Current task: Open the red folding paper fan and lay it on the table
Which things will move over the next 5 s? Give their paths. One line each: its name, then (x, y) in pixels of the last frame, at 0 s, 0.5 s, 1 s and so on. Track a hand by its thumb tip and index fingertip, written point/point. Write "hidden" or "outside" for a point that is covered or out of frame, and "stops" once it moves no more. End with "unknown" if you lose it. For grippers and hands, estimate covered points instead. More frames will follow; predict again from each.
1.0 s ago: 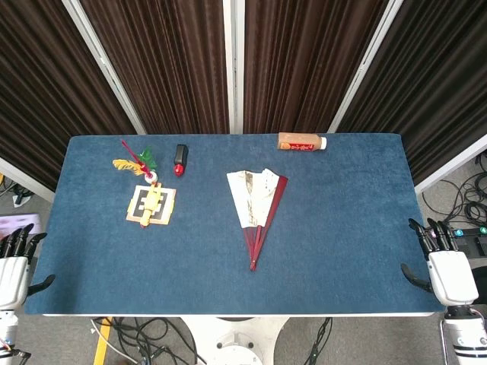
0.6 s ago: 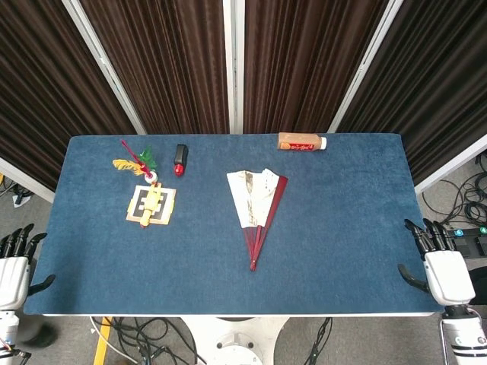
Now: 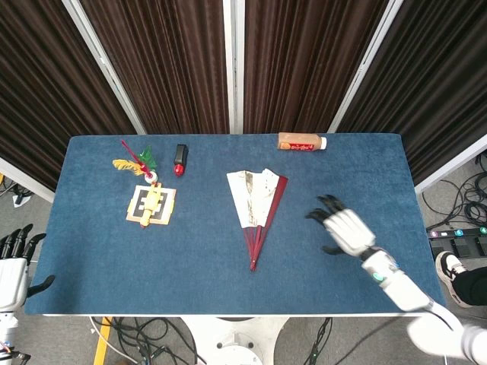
red folding paper fan: (256, 207) (256, 207) (254, 206) (250, 205) (248, 200) (243, 207) (229, 215) (216, 215) (210, 216) stops
left robot hand: (54, 276)/(45, 234) (52, 275)/(43, 233) (52, 275)/(43, 233) (55, 269)/(45, 227) (73, 253)/(63, 210) (122, 238)/(112, 189) (181, 233)/(178, 186) (202, 232)/(204, 193) (204, 230)/(212, 201) (196, 227)/(206, 208) (185, 227)/(194, 213)
right robot hand: (323, 248)/(306, 217) (279, 231)/(266, 211) (266, 224)/(258, 215) (257, 221)/(249, 216) (254, 217)/(246, 212) (253, 222)/(245, 216) (243, 227)/(235, 219) (228, 226)/(220, 217) (221, 225)/(214, 217) (221, 226)/(213, 218) (227, 225)/(220, 218)

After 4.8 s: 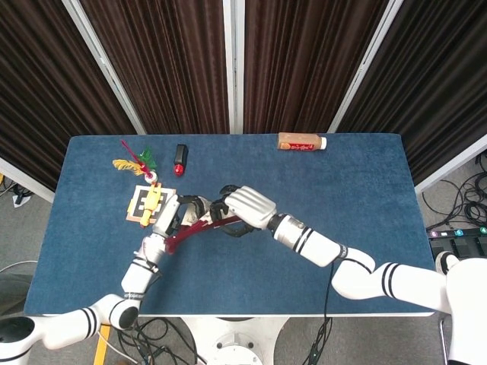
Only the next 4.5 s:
red folding paper fan: (211, 216) (209, 211) (217, 203) (231, 195) (241, 195) (243, 198) (249, 203) (255, 207) stops
left robot hand: (192, 227)/(202, 212) (174, 227)/(184, 215) (160, 224)/(164, 214) (158, 222)/(161, 210) (157, 221)/(159, 209) (160, 225)/(164, 199) (162, 226)/(163, 186) (160, 224)/(155, 175) (145, 221)/(136, 171) (76, 240)/(60, 191)
right robot hand: (222, 227)/(215, 219) (235, 222)/(228, 216) (253, 224)/(243, 214) (274, 225)/(265, 217) (288, 224)/(279, 215) (289, 225)/(279, 216) (291, 229)/(281, 221) (302, 243)/(287, 221) (326, 249)/(309, 203) (402, 247)/(403, 209)

